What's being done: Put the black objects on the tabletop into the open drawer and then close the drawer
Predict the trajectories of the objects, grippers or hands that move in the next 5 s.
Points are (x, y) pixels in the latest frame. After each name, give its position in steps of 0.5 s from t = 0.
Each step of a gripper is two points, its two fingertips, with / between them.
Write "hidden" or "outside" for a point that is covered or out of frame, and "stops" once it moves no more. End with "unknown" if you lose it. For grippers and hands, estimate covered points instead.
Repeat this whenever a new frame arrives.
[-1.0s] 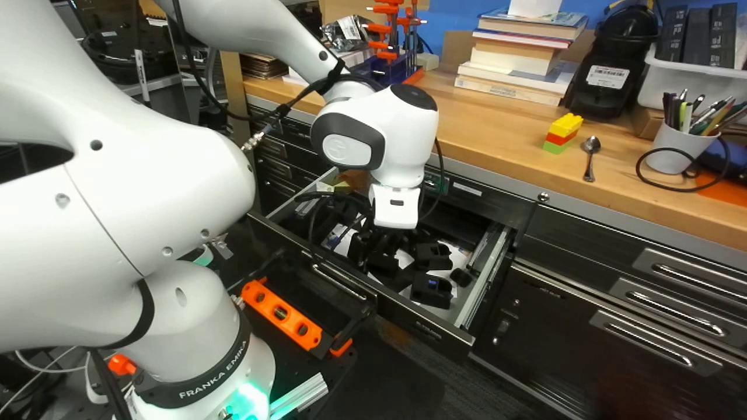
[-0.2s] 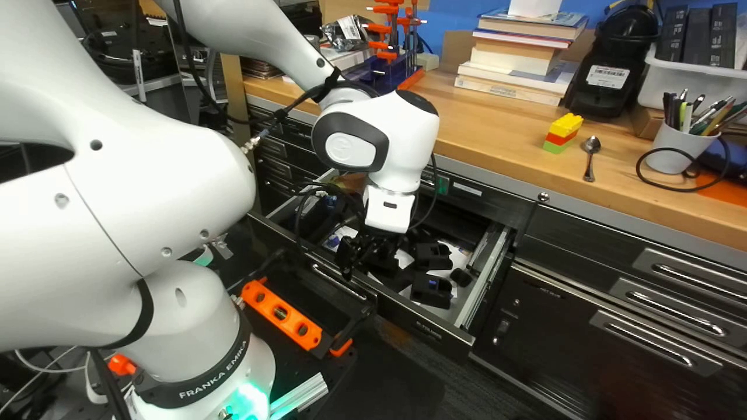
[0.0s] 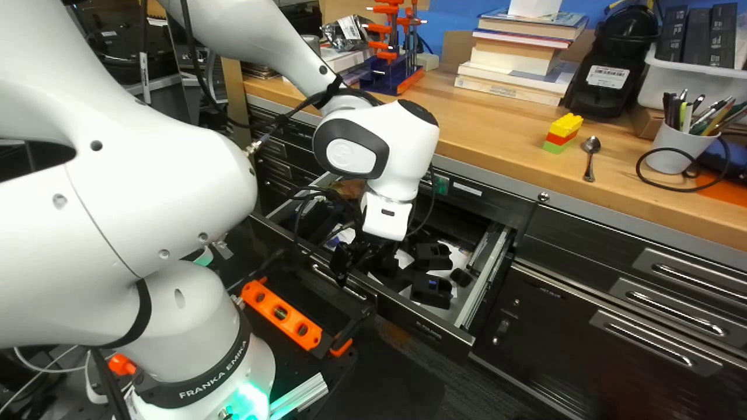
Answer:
black metal drawer: (394, 257) (394, 257) (402, 242) (409, 229) (412, 224) (412, 224) (412, 224) (413, 223) (415, 218) (418, 214) (423, 204)
gripper: (340, 284)/(371, 270) (340, 289)/(368, 272) (358, 276)/(379, 252) (378, 256)/(393, 228) (388, 249)/(401, 219) (387, 254)/(402, 222) (372, 275)/(393, 248) (358, 278)/(376, 255) (351, 273)/(366, 253) (356, 262)/(369, 241) (372, 244)/(381, 221)

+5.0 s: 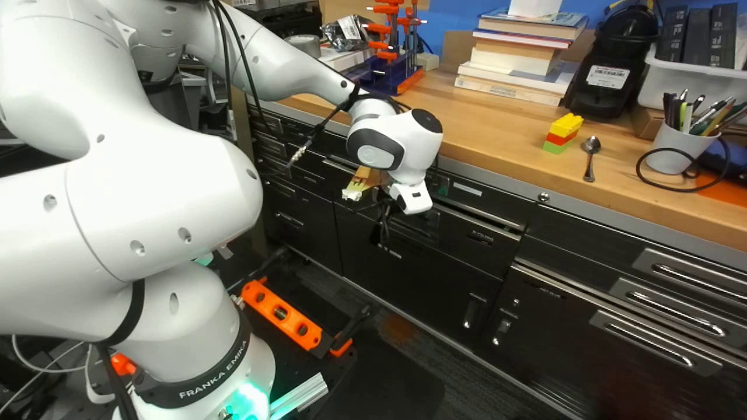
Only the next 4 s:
gripper: (372, 244)/(381, 221) (378, 240)/(384, 217) (391, 227)/(392, 203) (409, 218)/(399, 192) (407, 195)/(383, 174) (410, 172)/(368, 161) (405, 164)/(360, 149) (399, 160)/(355, 143) (399, 162)/(355, 145)

